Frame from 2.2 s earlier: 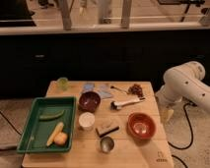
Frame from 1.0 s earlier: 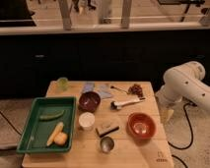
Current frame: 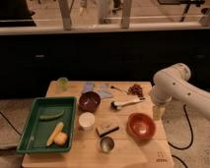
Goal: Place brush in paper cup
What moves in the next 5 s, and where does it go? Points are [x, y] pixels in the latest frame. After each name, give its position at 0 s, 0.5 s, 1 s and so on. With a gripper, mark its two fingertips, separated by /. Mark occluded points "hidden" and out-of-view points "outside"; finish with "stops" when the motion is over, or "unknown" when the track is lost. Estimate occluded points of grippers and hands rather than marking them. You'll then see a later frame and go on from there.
robot's right gripper: [155, 119]/[149, 97] [152, 117]/[145, 96] [151, 116]/[143, 95] [150, 116]/[141, 96] [149, 115]/[139, 96] [147, 115]/[136, 96] [146, 114]/[134, 96] [144, 113]/[131, 96] [143, 112]/[129, 96] [141, 111]/[128, 96] [140, 110]/[126, 95]

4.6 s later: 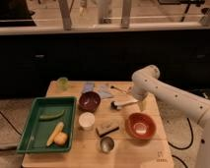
robot's right gripper: [141, 111]/[127, 96] [140, 110]/[126, 95] [138, 109]/[124, 95] [136, 109]/[123, 95] [135, 109]/[121, 96] [135, 110]/[121, 97] [133, 109]/[123, 100] [130, 105]/[127, 103] [131, 102]/[130, 101] stops

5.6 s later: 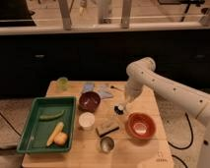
white dish brush with black bristles: [126, 101] [124, 102] [121, 103] [118, 103] [114, 103] [112, 104] [110, 105] [108, 107] [105, 109] [101, 112] [97, 114]
robot's right gripper: [128, 102]/[127, 101] [126, 102]/[124, 102] [124, 102]/[122, 102] [120, 102]/[119, 102] [117, 103]/[115, 102] [114, 104]/[112, 104] [112, 105]/[110, 105] [110, 106]/[108, 106] [105, 109]/[104, 109] [101, 112]/[100, 112] [96, 114]/[94, 114]

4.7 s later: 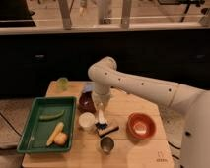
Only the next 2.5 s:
white dish brush with black bristles: [100, 112] [96, 115] [94, 115] stops
robot's right gripper: [101, 112]/[99, 112] [96, 114]/[94, 114] [94, 115]/[92, 115] stops

